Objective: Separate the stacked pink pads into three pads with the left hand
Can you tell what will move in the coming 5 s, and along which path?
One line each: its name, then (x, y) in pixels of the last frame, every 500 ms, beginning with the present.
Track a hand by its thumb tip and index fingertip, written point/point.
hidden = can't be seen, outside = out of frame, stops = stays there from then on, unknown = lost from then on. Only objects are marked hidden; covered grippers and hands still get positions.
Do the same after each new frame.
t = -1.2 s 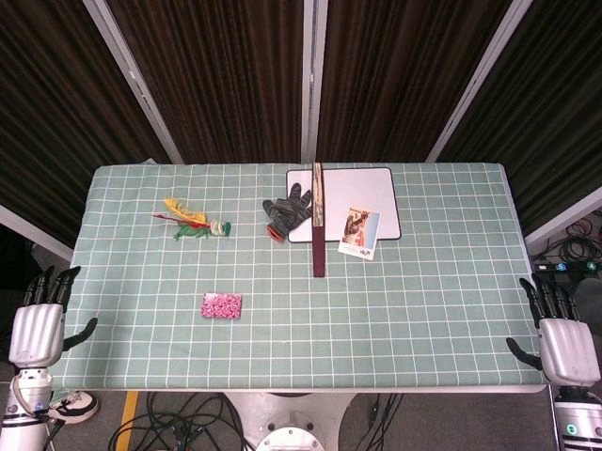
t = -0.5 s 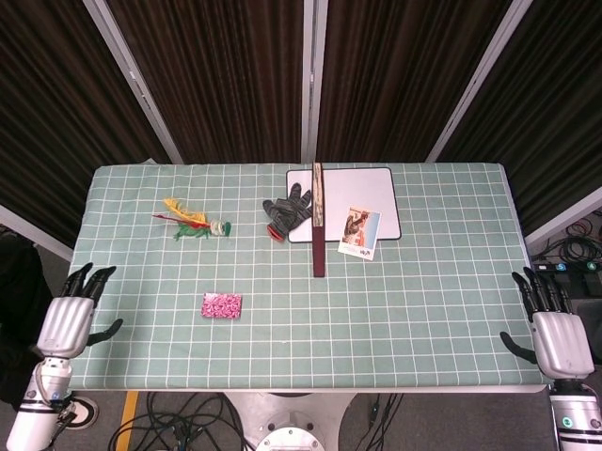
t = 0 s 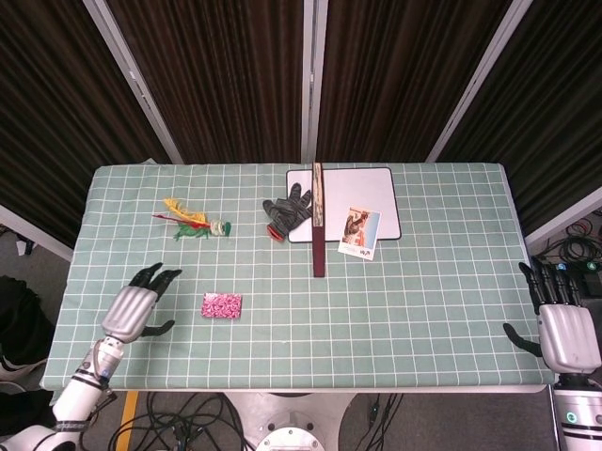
pink patterned pad: (222, 305) (222, 305) (222, 305) (222, 305) (223, 304) (223, 303) (222, 299) (207, 283) (185, 268) (182, 272) (182, 272)
left robot hand: (173, 321)/(181, 271) (208, 324)/(220, 276) (215, 322)/(225, 277) (217, 320)/(228, 279) (220, 318)/(229, 282) (221, 317)/(229, 284) (220, 312)/(226, 282) (205, 297)/(209, 268) (184, 282)/(185, 248) (192, 294)/(195, 254) (213, 314)/(222, 272)

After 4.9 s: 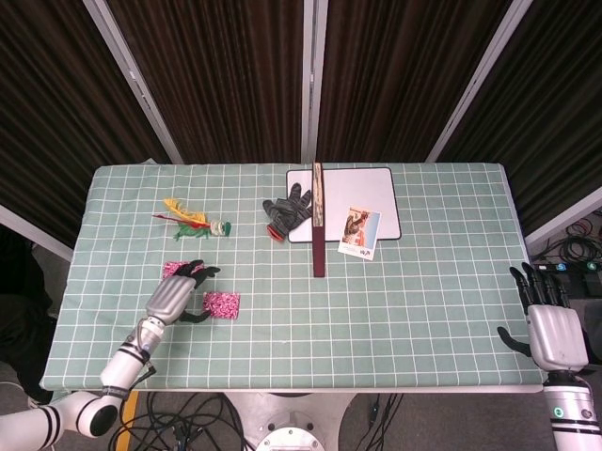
pink patterned pad: (220, 305) (220, 305) (220, 305) (220, 305) (220, 305) (220, 305) (221, 302) (229, 289) (246, 273) stops
left robot hand: (210, 312)/(219, 270) (220, 319)/(230, 278) (221, 320)/(231, 280) (219, 319)/(230, 280) (219, 320)/(229, 281) (220, 318)/(229, 283) (221, 315)/(230, 282) (232, 302)/(240, 269) (246, 287)/(256, 252) (227, 284)/(237, 239) (149, 303)/(149, 252)
right robot hand: (499, 328)/(511, 268) (504, 328)/(517, 269) (504, 329)/(518, 270) (503, 330)/(516, 271) (502, 329)/(515, 271) (503, 329)/(516, 271) (504, 330)/(518, 270) (507, 329)/(520, 270) (513, 329)/(528, 270) (511, 328)/(526, 269) (503, 329)/(515, 269)

